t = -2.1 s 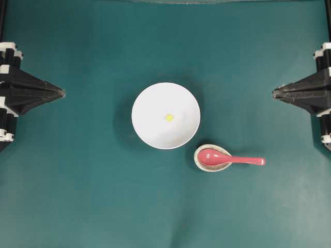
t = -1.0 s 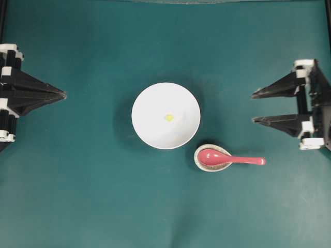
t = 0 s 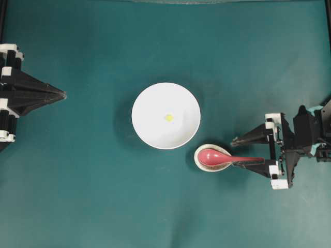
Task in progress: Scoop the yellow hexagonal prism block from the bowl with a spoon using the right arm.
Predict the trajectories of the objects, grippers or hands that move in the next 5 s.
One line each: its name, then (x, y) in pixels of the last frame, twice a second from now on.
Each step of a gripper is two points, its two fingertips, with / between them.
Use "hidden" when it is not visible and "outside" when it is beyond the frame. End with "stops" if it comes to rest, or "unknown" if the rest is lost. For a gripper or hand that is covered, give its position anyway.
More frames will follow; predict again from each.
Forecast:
red spoon: (229, 159) (229, 159) (229, 159) (229, 159) (229, 159) (229, 158) (228, 158) (226, 150) (221, 139) (207, 123) (195, 110)
robot's right gripper: (238, 168)/(237, 137) (241, 171)/(241, 141) (243, 174)/(242, 145) (243, 172)/(242, 146) (242, 172)/(241, 146) (241, 171)/(241, 145) (240, 166)/(240, 149) (240, 163)/(240, 145) (234, 146)/(235, 128) (219, 130)/(220, 112) (208, 119)/(209, 103)

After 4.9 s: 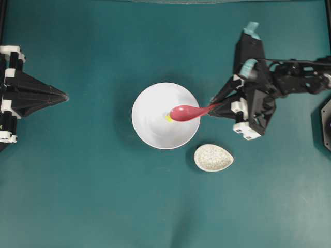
red spoon: (195, 111) (191, 108) (188, 108) (188, 114) (188, 116) (185, 116) (181, 115) (173, 114) (167, 112) (162, 111) (161, 110)
yellow hexagonal block: (169, 118) (169, 118) (169, 118) (169, 118) (169, 118) (166, 117) (161, 116) (153, 115) (147, 114) (142, 112) (141, 111)
robot's right gripper: (211, 119)/(213, 103) (197, 119)/(199, 102) (201, 113)/(205, 96) (200, 118)/(204, 101) (200, 120)/(203, 103) (197, 121)/(200, 105) (189, 120)/(192, 104) (180, 120)/(184, 104) (172, 118)/(176, 101) (167, 116)/(171, 99) (164, 113)/(167, 96)

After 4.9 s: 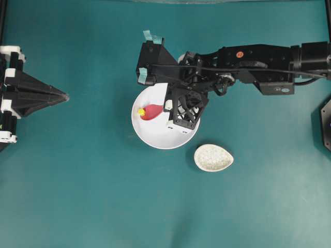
red spoon: (160, 110) (165, 108) (169, 104) (179, 101) (200, 109) (196, 113) (191, 116) (183, 119) (173, 118) (166, 114) (164, 110)
yellow hexagonal block: (141, 112) (142, 110) (174, 122) (165, 118) (165, 118) (165, 118) (165, 118) (163, 117) (157, 112) (155, 107) (161, 117)
robot's right gripper: (164, 113)/(167, 96) (170, 112)/(174, 96) (176, 109)/(179, 93) (190, 107)/(193, 89) (208, 112)/(213, 95) (203, 119)/(208, 102) (197, 122)/(203, 106) (188, 124)/(193, 109) (179, 122)/(184, 107) (172, 120)/(177, 104) (168, 116)/(173, 100)

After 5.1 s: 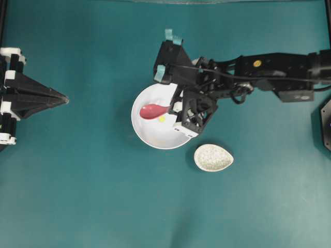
red spoon: (163, 110) (184, 111) (189, 114) (187, 116) (181, 117) (176, 116) (172, 116) (168, 115) (170, 114) (172, 110) (175, 104)
yellow hexagonal block: (162, 119) (162, 119) (162, 119) (162, 119) (160, 118) (154, 117) (150, 116) (146, 115) (148, 114) (151, 110) (155, 103)
robot's right gripper: (169, 115)/(174, 99) (190, 115)/(194, 98) (198, 118)/(203, 101) (192, 120)/(196, 104) (188, 122)/(193, 106) (182, 122)/(187, 106) (172, 120)/(177, 104) (172, 121)/(177, 105) (178, 122)/(182, 106) (182, 119)/(185, 103) (189, 113)/(192, 96)

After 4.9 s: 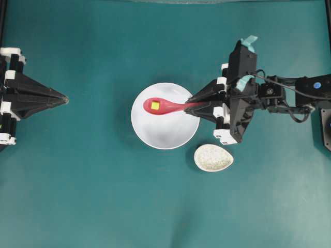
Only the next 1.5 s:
red spoon: (175, 106) (176, 95) (176, 91) (175, 87)
yellow hexagonal block: (155, 105) (156, 94) (156, 89) (156, 85)
robot's right gripper: (188, 115)/(191, 98) (192, 104)/(194, 85) (191, 101)/(194, 82) (191, 98)/(194, 79)

